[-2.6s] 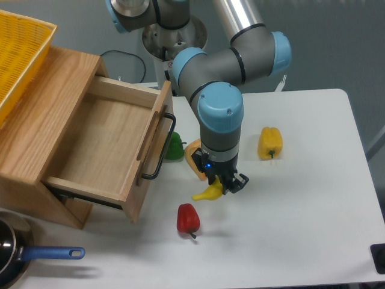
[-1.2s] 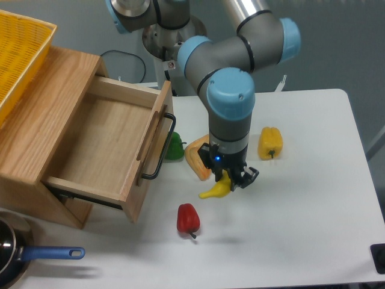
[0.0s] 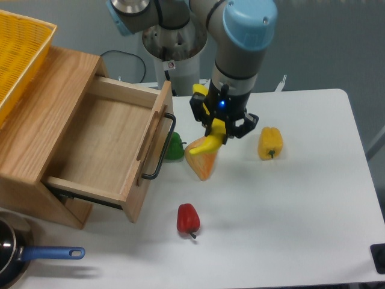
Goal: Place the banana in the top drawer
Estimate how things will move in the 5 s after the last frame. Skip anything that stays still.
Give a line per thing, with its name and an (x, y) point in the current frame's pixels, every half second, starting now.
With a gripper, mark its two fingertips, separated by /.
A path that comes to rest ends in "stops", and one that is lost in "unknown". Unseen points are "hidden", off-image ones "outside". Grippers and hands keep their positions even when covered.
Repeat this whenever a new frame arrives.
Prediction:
yellow banana: (211, 125) (201, 105) (184, 92) (162, 95) (143, 108) (123, 116) (115, 122) (113, 126) (112, 129) (112, 132) (111, 135)
gripper: (223, 141)/(209, 135) (213, 120)/(200, 114) (196, 106)/(182, 99) (176, 109)/(162, 103) (158, 122)/(143, 116) (136, 131)/(122, 124) (127, 138)/(113, 130) (124, 138)/(111, 130) (123, 144)/(110, 136) stops

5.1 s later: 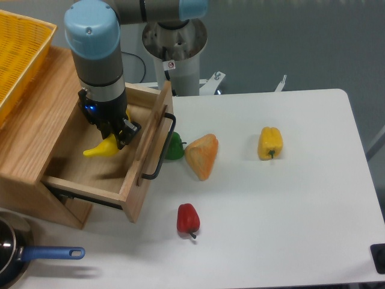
yellow banana: (111, 135) (111, 136) (111, 136) (113, 137) (117, 139) (122, 140) (125, 142) (124, 145) stops
gripper: (122, 145)/(108, 137) (121, 146)/(107, 138) (121, 146)/(107, 138) (122, 147)/(108, 139) (127, 148)/(112, 140) (135, 149)/(120, 141) (137, 151)/(122, 143) (135, 151)/(120, 143) (135, 151)/(118, 142) (135, 150)/(115, 139) (139, 142)/(117, 130)

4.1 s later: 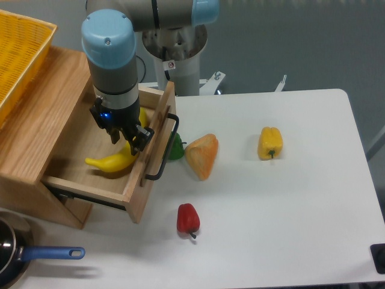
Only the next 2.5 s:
gripper: (135, 152)/(116, 141) (136, 149)/(116, 138) (141, 139)/(120, 127) (168, 125)/(148, 112) (205, 124)/(186, 110) (236, 124)/(209, 103)

